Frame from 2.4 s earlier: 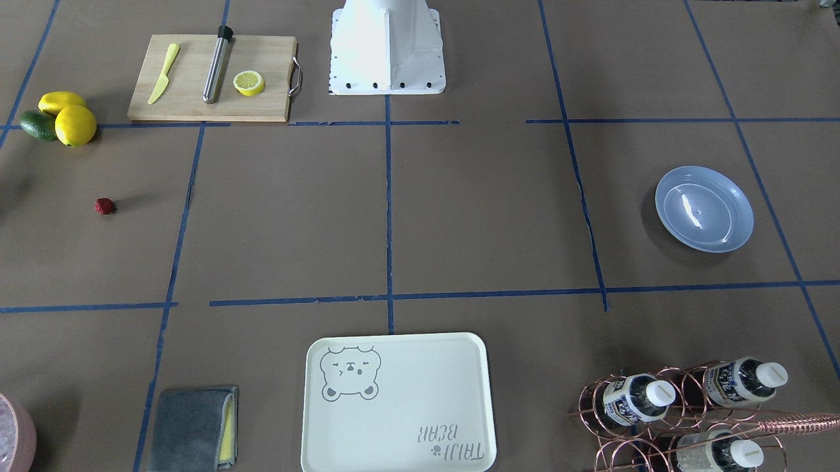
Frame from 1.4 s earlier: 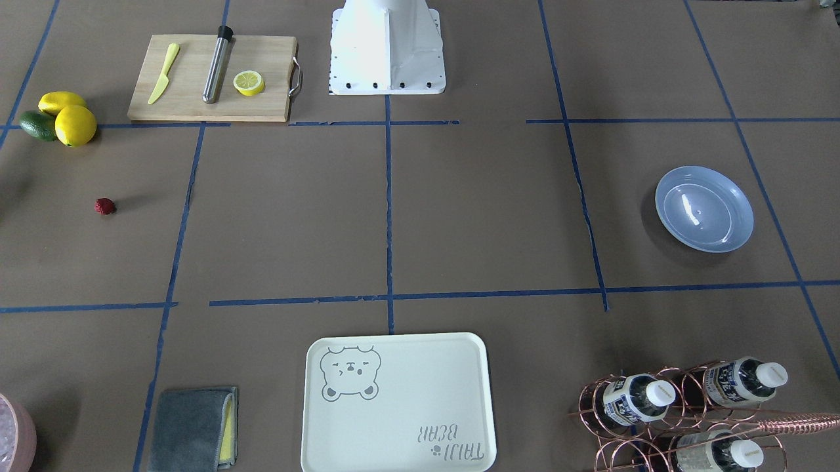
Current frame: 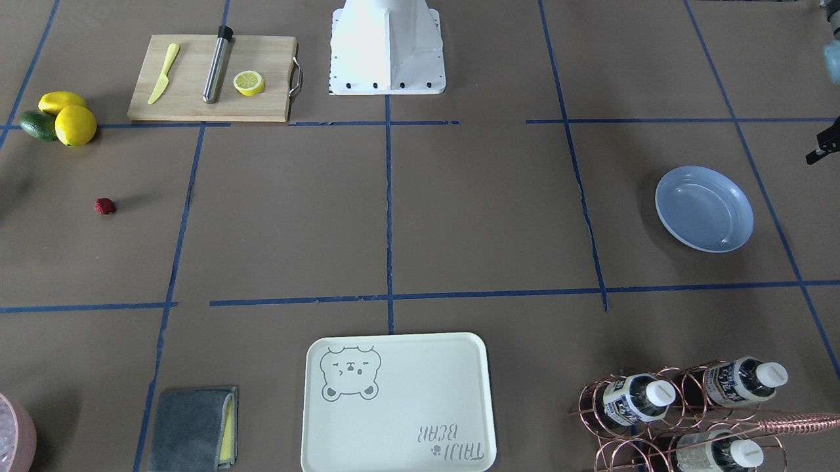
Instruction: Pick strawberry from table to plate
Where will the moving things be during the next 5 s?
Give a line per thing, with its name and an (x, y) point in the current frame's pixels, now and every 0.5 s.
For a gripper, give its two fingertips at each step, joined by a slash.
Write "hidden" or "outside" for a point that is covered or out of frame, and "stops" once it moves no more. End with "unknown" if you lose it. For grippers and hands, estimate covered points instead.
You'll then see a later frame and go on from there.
blue plate: (705, 208) (705, 208) (705, 208) (705, 208) (696, 203) (633, 208) (551, 209) (462, 205) (373, 201) (376, 204) (380, 208)
robot's left gripper: outside/(809, 162) (795, 198)/(758, 186) (763, 208)/(727, 197) (754, 209)/(728, 202) (737, 209)/(733, 208) (698, 215)/(696, 215) (559, 203)/(558, 203) (441, 186)/(439, 186) (420, 196)/(418, 196) (424, 203)/(423, 203) (437, 203)/(421, 202)

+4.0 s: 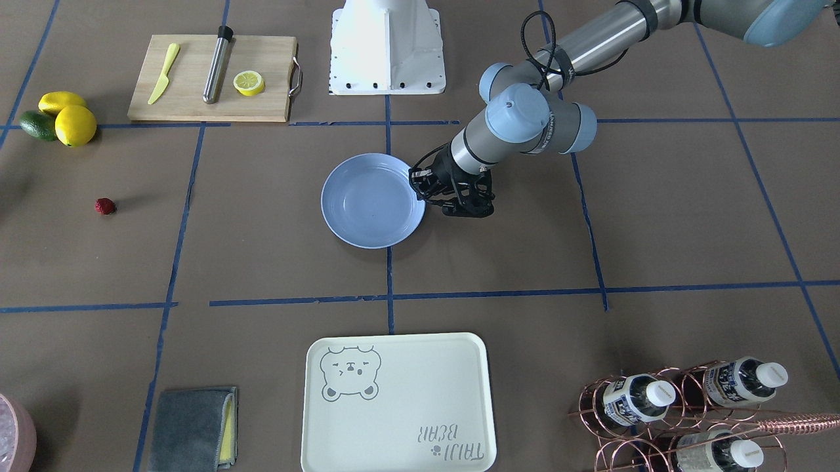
red strawberry: (105, 206) (105, 206) (105, 206) (105, 206) (105, 206) (105, 206) (105, 206) (121, 204) (179, 197) (302, 179) (385, 170)
robot's left gripper: (420, 196)/(418, 196) (424, 203)/(423, 203) (437, 203)/(421, 202) (458, 189)/(420, 184) (464, 185)/(425, 179) (465, 188)/(426, 182) (466, 189)/(427, 183) (466, 189)/(427, 183) (466, 188)/(427, 182) (495, 178)/(457, 172) (562, 180)/(524, 174)
robot's right gripper: outside outside outside (68, 161)/(19, 170) (115, 186)/(68, 189) (128, 199)/(83, 199) (127, 203)/(89, 203) (126, 206)/(100, 206) (185, 200)/(170, 199) (336, 176)/(321, 175) (399, 172)/(384, 171)

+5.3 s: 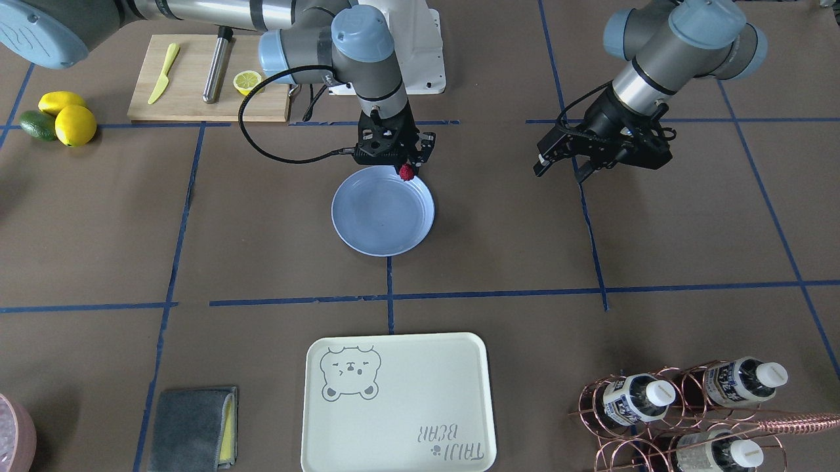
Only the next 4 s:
red strawberry: (407, 172) (396, 188) (385, 204) (379, 212) stops
robot's left gripper: (574, 180)/(536, 174) (575, 180)/(537, 173) (575, 179)/(537, 173) (576, 180)/(538, 174) (603, 186)/(564, 178) (711, 194)/(664, 181) (826, 175)/(772, 158) outside outside
robot's right gripper: (416, 175)/(402, 175) (402, 206)/(387, 204) (392, 215)/(377, 213) (393, 216)/(369, 212) (381, 203)/(336, 197) (240, 196)/(193, 192) (39, 187)/outside outside outside

